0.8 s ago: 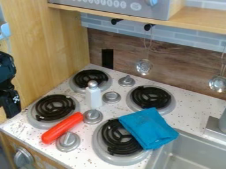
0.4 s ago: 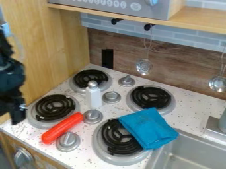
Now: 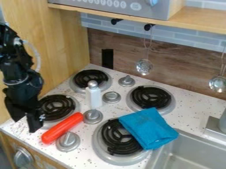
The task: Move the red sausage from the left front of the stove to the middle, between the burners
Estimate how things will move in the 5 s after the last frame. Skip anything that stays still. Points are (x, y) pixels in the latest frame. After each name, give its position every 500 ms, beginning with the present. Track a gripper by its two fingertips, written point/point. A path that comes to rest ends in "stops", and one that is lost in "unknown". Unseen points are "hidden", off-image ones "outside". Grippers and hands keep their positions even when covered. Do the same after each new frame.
red sausage: (63, 128) (63, 128) (61, 126) (61, 126) (59, 125) (55, 125) (64, 124) (92, 110) (102, 108) (107, 108) (111, 108)
black robot gripper: (16, 121)/(32, 132) (26, 126)/(44, 135) (35, 128)/(53, 136) (43, 127)/(60, 136) (47, 127)/(62, 135) (47, 128)/(58, 135) (57, 127)/(69, 134) (85, 114)/(98, 119) (95, 110)/(110, 115) (101, 108)/(118, 114) (105, 107)/(122, 113)

